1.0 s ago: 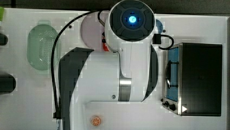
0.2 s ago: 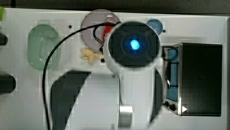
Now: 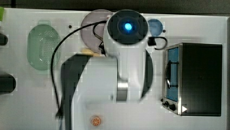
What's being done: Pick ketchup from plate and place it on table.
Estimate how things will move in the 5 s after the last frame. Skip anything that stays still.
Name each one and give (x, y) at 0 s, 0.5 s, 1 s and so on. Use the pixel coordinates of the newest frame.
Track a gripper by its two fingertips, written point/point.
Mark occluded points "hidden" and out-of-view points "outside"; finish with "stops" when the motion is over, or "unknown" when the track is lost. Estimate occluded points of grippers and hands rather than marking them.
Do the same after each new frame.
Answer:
red ketchup bottle: hidden hidden hidden hidden hidden (103, 26) hidden hidden hidden (127, 31) (123, 50)
gripper: (128, 65)/(108, 53) (120, 62)/(103, 57) (116, 50)/(99, 48) (116, 45)/(101, 44) (117, 46)/(102, 45) (116, 39)/(102, 39) (114, 38)/(103, 38) (114, 42)/(103, 42) (119, 38)/(106, 36) (134, 50)/(119, 45) (130, 68)/(117, 62)

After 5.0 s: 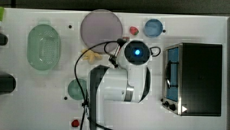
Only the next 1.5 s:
red ketchup bottle: (123, 52) (119, 65) stops
gripper: (129, 69)/(117, 64) (126, 79)/(115, 75) (127, 78)/(114, 73) (129, 72)/(114, 66)

